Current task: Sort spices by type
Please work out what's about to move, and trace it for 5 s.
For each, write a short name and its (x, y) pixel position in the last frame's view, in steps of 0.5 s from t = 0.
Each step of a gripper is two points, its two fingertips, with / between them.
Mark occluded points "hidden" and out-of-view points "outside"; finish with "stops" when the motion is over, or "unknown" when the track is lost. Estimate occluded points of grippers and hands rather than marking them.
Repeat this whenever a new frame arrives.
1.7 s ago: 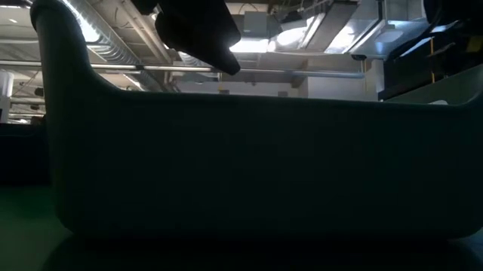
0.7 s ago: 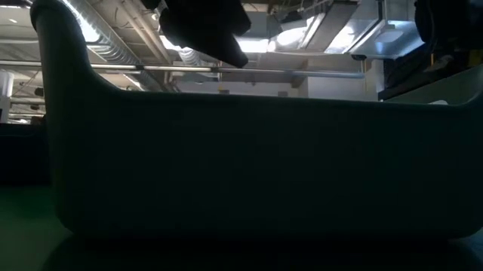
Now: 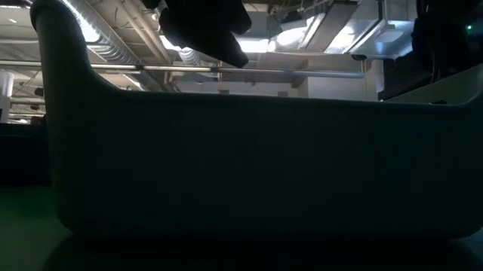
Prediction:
brown spice bottle with yellow cap: hidden hidden (385, 85) (322, 78) (288, 68) (260, 58) (224, 72) hidden hidden hidden hidden
robot's left gripper: (243, 62)/(243, 30) (239, 61)/(240, 25) (228, 24)/outside (266, 46)/(268, 44) (262, 65)/(262, 65) (199, 47)/(199, 46) (132, 65)/(131, 65) (134, 70)/(133, 70) (137, 65)/(137, 64) (138, 62)/(138, 62) (142, 57)/(141, 56)
robot's right gripper: outside outside/(466, 102) (401, 75)/(387, 75) (339, 63)/(331, 64) (299, 39)/(295, 45) (263, 12)/(264, 22) (217, 52)/(224, 54) (213, 97)/(220, 95) (215, 104)/(223, 101) (208, 114)/(216, 111) (208, 116)/(216, 113)

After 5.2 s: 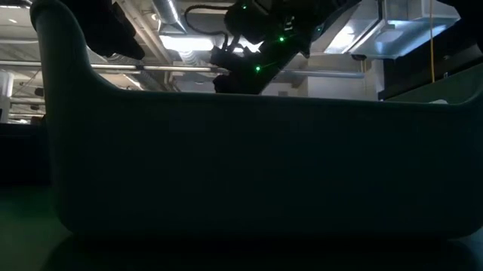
robot's left gripper: (142, 56)/(142, 55) (142, 56)/(142, 56) (142, 56)/(142, 56) (142, 57)/(141, 56) (141, 17)/(141, 16) (155, 12)/(153, 8) (195, 23)/(190, 6) (219, 4)/outside outside outside (259, 1)/outside
robot's right gripper: (209, 120)/(217, 118) (211, 123)/(217, 119) (209, 120)/(219, 116) (213, 77)/(221, 76) (257, 62)/(258, 64) (328, 52)/(317, 62) (476, 58)/(432, 76) outside outside outside outside

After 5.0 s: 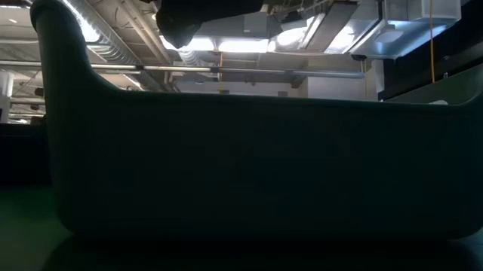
dark spice bottle with yellow cap: hidden hidden hidden hidden hidden (255, 56) (233, 96) hidden hidden hidden hidden
robot's left gripper: (259, 1)/outside (259, 1)/outside outside outside (161, 41)/(154, 27) (138, 88)/(133, 77) stops
robot's right gripper: outside outside outside outside (342, 19)/(336, 26) (255, 25)/(256, 30) (231, 72)/(233, 72) (231, 107)/(233, 103) (227, 119)/(229, 115) (232, 100)/(232, 97) (266, 47)/(256, 52)

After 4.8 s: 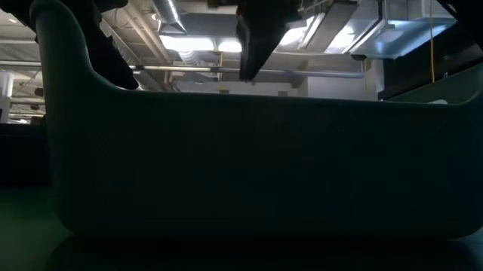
robot's left gripper: (136, 87)/(130, 76) (146, 73)/(140, 58) (185, 60)/(181, 38) outside outside outside outside outside outside stops
robot's right gripper: (249, 68)/(243, 70) (309, 8)/(284, 22) (431, 14)/(382, 34) outside outside outside outside outside outside outside outside

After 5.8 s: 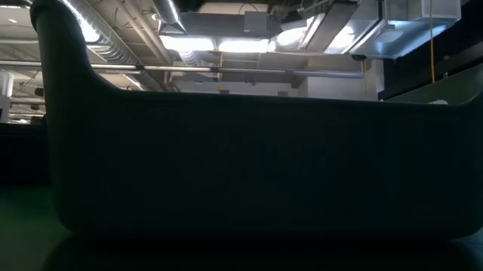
yellow-labelled spice bottle with yellow cap: hidden (408, 77) (333, 102) (320, 129) hidden hidden hidden hidden hidden hidden hidden
robot's left gripper: outside (235, 21)/outside (213, 75)/(211, 63) (210, 81)/(210, 69) (200, 48)/(198, 31) (198, 53)/(202, 46) (178, 105)/(179, 104) (171, 126)/(171, 126) (180, 110)/(180, 110) (165, 112)/(165, 112) (169, 136)/(169, 136)
robot's right gripper: outside (426, 66)/(398, 65) (338, 85)/(323, 88) (323, 112)/(308, 112) (326, 101)/(305, 102) (342, 59)/(325, 61) (299, 93)/(298, 90) (286, 106)/(287, 104) (294, 104)/(292, 101) (293, 105)/(293, 103) (280, 127)/(282, 122)

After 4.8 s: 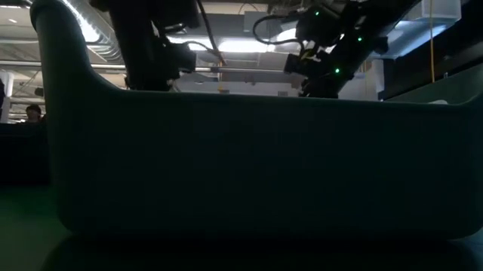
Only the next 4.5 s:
robot's left gripper: (163, 128)/(163, 128) (172, 147)/(172, 147) (182, 150)/(182, 151) (178, 143)/(178, 143) (179, 107)/(179, 107) (186, 118)/(186, 118) (164, 142)/(164, 142) (183, 143)/(183, 143) (166, 144)/(166, 144) (170, 150)/(169, 150)
robot's right gripper: (285, 123)/(287, 119) (277, 136)/(279, 130) (276, 136)/(277, 130) (277, 133)/(279, 127) (289, 105)/(289, 103) (285, 106)/(286, 106) stops

